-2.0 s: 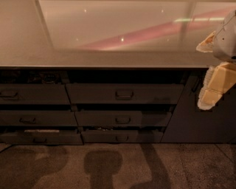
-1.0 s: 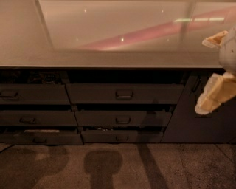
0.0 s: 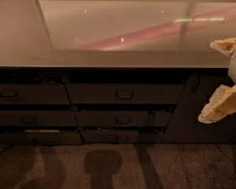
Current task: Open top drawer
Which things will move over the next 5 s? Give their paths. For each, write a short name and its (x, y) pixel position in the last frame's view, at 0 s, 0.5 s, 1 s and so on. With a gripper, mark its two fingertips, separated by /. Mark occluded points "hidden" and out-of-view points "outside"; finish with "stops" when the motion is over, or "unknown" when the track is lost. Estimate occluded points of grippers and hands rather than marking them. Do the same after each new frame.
robot gripper: (211, 45)/(202, 121) (207, 55)/(197, 115) (203, 65)/(192, 109) (202, 66)/(194, 111) (198, 65)/(196, 113) (185, 69)/(199, 118) (181, 70)/(201, 120) (190, 70)/(208, 121) (195, 69)/(213, 120) (193, 68)/(210, 119) (192, 70)/(206, 116)

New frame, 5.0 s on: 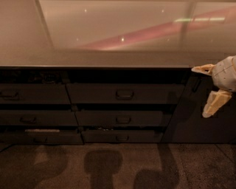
robot gripper: (192, 70)/(206, 116) (189, 73)/(201, 116) (183, 75)/(196, 117) (169, 80)/(186, 122) (147, 90)/(169, 130) (155, 90)/(178, 132) (164, 95)/(188, 140) (167, 90)/(190, 134) (170, 84)/(192, 126) (174, 77)/(195, 118) (178, 69)/(197, 109)

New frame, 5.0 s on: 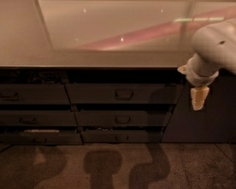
robot gripper: (178, 69)/(197, 109) (180, 67)/(200, 107) (182, 65)/(202, 104) (178, 69)/(199, 105) (176, 73)/(196, 107) (175, 77)/(195, 109) (173, 81)/(193, 112) (181, 78)/(203, 115) (181, 84)/(201, 123) (184, 79)/(201, 116) (187, 73)/(201, 109)

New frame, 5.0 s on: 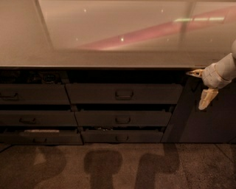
robot gripper: (187, 73)/(201, 109) (186, 74)/(201, 108) (179, 74)/(194, 106) (179, 76)/(194, 109) (177, 83)/(193, 119) (180, 78)/(195, 111) (180, 77)/(194, 110) (177, 83)/(191, 117) (164, 84)/(181, 117) (153, 84)/(171, 117) (154, 84)/(171, 117)

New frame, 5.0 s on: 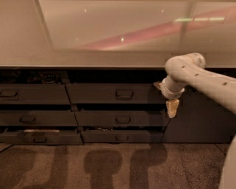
robot gripper: (154, 84)/(171, 117) (159, 84)/(175, 119) (158, 83)/(174, 118) (158, 83)/(174, 117) (158, 83)/(174, 116) (159, 82)/(173, 116) (159, 82)/(173, 116) (158, 82)/(169, 110) (159, 83)/(164, 102) (159, 83)/(163, 99) (159, 83)/(163, 99)

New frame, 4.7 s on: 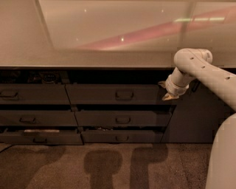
dark gray drawer: (125, 93) (125, 94) (125, 95) (125, 97) (125, 99) (125, 99) stops
robot gripper: (159, 83)/(163, 99) (159, 84)/(163, 99) (159, 85)/(163, 97) (160, 88)/(164, 96) (162, 90)/(165, 96) (164, 91)/(166, 96) (163, 91)/(166, 96) (164, 91)/(167, 98) (164, 92)/(170, 103) (162, 92)/(171, 108) (160, 92)/(171, 113)

